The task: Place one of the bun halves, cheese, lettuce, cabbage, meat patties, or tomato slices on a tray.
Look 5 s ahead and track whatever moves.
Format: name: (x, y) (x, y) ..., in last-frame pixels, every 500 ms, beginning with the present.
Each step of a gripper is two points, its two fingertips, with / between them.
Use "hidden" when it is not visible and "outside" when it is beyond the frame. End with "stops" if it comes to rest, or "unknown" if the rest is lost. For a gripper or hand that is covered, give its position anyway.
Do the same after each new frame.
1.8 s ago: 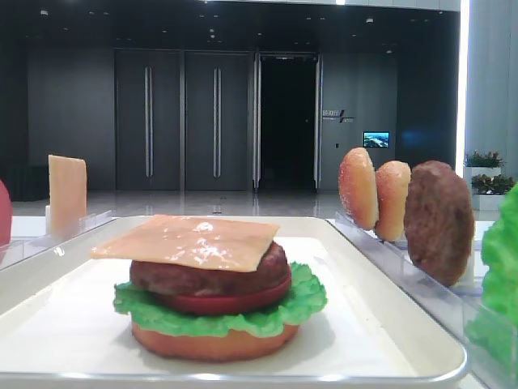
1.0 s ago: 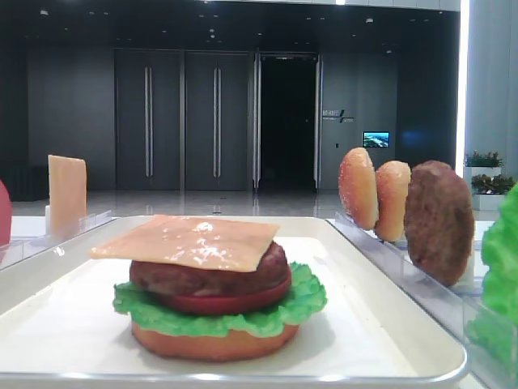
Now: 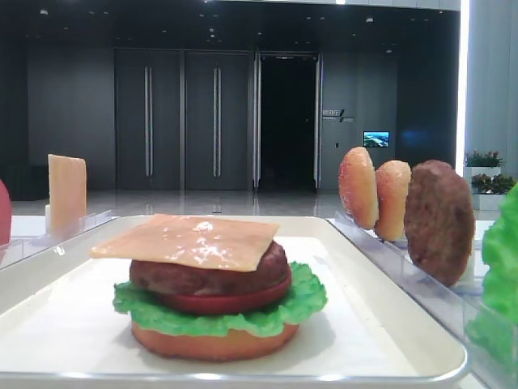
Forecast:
robot's right gripper: outside outside (516, 24)/outside (494, 72)/outside (441, 75)/(481, 77) (365, 69)/(404, 75) (336, 100)/(374, 107) (331, 128)/(369, 135) (328, 152)/(366, 158) (327, 170)/(364, 176) (330, 176)/(367, 180)

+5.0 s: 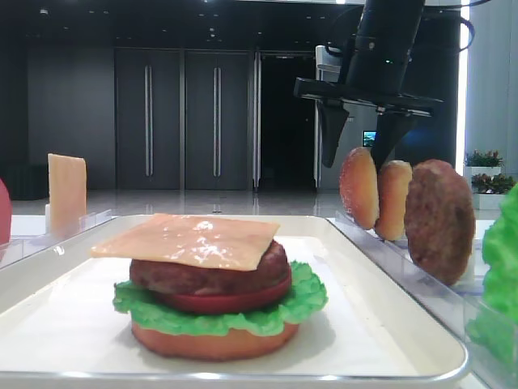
sesame top bun half: (359, 188) (360, 188) (361, 172) (363, 157) (350, 129) (323, 79) (290, 55) (246, 63) (210, 79) (203, 115) (194, 133)
robot's right gripper: (331, 176)/(367, 180) (343, 178)/(363, 180) (345, 174)/(365, 176) (344, 139)/(364, 142) (320, 113)/(341, 120) (308, 68)/(330, 80) (276, 2)/(297, 26) (235, 3)/(254, 39) (201, 30)/(223, 68) (201, 76)/(223, 110) (188, 91)/(210, 125)

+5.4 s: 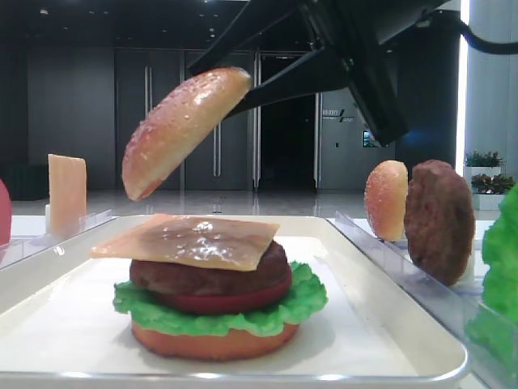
sesame top bun half: (185, 131) (176, 149) (169, 166) (168, 174) (168, 175) (169, 178) (171, 181) (179, 189) (190, 201) (198, 218) (199, 223)
robot's right gripper: (184, 90)/(207, 125) (169, 91)/(193, 127) (167, 130)/(192, 163) (167, 132)/(191, 165) (167, 132)/(191, 165) (165, 130)/(193, 167) (161, 123)/(197, 173) (160, 120)/(208, 183) (178, 134)/(233, 193) (214, 134)/(267, 187) (249, 90)/(302, 132)

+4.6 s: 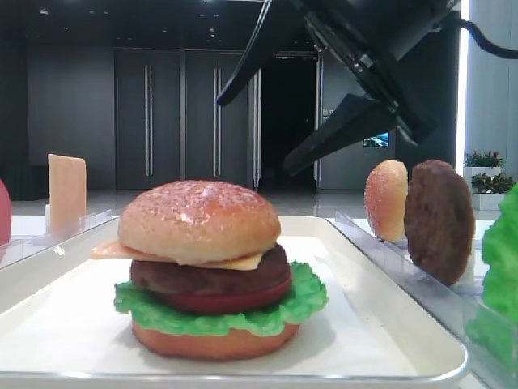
robot's right gripper: (219, 122)/(272, 173) (267, 78)/(318, 118) (382, 81)/(434, 111) outside outside outside outside outside stops

